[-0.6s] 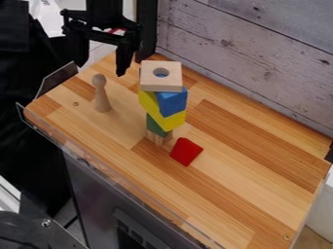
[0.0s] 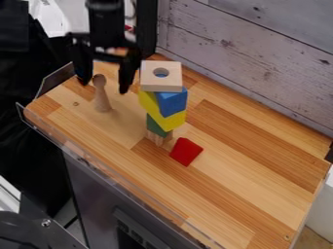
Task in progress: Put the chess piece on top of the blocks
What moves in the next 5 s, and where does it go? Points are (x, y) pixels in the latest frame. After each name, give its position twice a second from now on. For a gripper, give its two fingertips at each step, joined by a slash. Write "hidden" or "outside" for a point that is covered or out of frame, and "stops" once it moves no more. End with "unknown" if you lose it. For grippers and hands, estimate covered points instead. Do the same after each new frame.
wooden chess pawn: (101, 94) (109, 68) (116, 42) (123, 17) hidden (133, 1) (140, 26) (149, 50) (157, 43) (166, 35) (165, 39)
black robot gripper: (84, 84)/(123, 93) (91, 63)/(124, 70) (98, 42)/(126, 48) (104, 20)/(127, 25) outside outside outside (129, 50)/(151, 59) (137, 44)/(159, 53) (146, 37)/(167, 45) (143, 39)/(167, 49)

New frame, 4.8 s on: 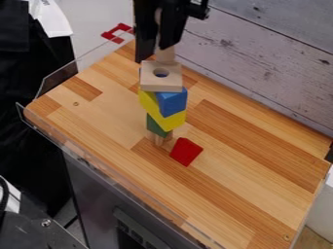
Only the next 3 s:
black robot gripper: (146, 40)/(165, 48) (139, 38)/(169, 50) (131, 36)/(172, 52) outside outside outside outside

